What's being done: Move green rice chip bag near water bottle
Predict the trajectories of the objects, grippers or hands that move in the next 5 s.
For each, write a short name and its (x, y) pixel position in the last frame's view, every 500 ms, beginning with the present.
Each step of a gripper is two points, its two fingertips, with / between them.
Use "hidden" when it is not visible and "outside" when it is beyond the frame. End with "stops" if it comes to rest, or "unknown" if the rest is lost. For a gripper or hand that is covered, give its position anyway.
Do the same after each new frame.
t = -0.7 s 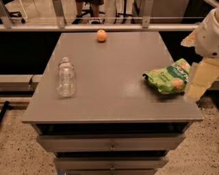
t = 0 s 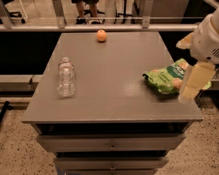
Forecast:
green rice chip bag: (177, 78) (177, 78) (177, 78) (177, 78) (177, 78) (177, 77) (172, 69) (167, 61) (154, 57) (133, 54) (118, 57)
robot gripper: (177, 46)/(182, 102) (168, 50)/(173, 103) (160, 55)/(165, 104) (161, 59)/(165, 102) (160, 65)/(164, 97) (159, 70)/(162, 91) (155, 62)/(158, 78) (151, 52)/(154, 67) (140, 48)/(143, 63) (120, 45)/(125, 61) (105, 49)/(112, 65)

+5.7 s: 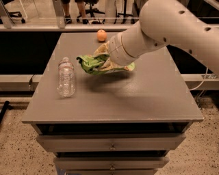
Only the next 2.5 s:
green rice chip bag: (105, 62) (104, 63) (103, 64) (102, 66) stops
robot gripper: (93, 56)/(100, 69) (92, 57)/(98, 70) (91, 57)/(96, 70) (89, 55)/(98, 78) (89, 39)/(106, 86) (108, 26)/(122, 77)

